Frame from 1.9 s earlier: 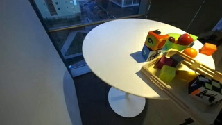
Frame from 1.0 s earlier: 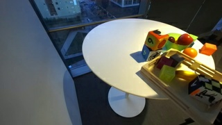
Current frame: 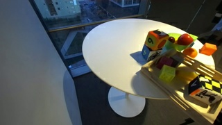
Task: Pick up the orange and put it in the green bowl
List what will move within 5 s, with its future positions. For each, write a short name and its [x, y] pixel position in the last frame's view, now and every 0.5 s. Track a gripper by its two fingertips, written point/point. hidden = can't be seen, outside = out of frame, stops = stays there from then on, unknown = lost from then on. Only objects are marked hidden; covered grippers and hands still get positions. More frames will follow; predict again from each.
orange: [190, 53] [190, 53] [190, 53] [190, 53] [190, 53] [190, 53] [190, 53] [190, 53] [192, 54] [196, 50] [199, 41]
gripper: outside/[215, 23] [216, 28]/[205, 33] [212, 31]/[202, 37] [211, 32]/[201, 38] [205, 39]/[196, 44] [197, 46]/[190, 52] [192, 47]/[187, 52] [191, 50]/[187, 54] [192, 50]/[188, 54] [197, 47]/[193, 51] [201, 38]/[197, 42]

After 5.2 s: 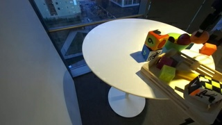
orange: [200, 37] [195, 27] [188, 24] [183, 26] [181, 29] [180, 31] [179, 34] stops
gripper: [202, 34]/[197, 37] [198, 24]/[192, 25] [191, 21]/[185, 22] [186, 24]/[179, 25] [185, 27]/[178, 28] [185, 30]/[178, 31] [188, 32]/[178, 33] [195, 34]/[186, 35] [203, 30]/[193, 33] [221, 28]/[209, 33] outside

